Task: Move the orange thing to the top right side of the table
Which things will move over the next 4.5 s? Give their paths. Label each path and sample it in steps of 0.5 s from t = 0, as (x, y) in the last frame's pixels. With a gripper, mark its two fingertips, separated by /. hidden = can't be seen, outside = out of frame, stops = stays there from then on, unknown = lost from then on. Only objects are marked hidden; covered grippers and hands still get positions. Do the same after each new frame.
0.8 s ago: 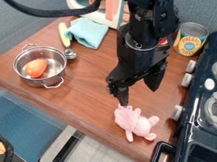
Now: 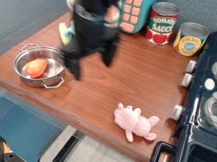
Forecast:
orange toy carrot: (36, 68) (36, 68) (37, 68) (38, 68) (43, 68) (40, 63) (53, 30) (131, 40) (156, 52) (156, 65)
black robot gripper: (78, 79)/(108, 66) (22, 57)/(56, 54) (16, 57)/(50, 57) (23, 63)/(55, 65) (32, 72)/(55, 75) (29, 67)/(52, 68) (40, 35)/(66, 34) (120, 45)/(142, 43) (145, 56)/(165, 54) (145, 69)/(163, 66)

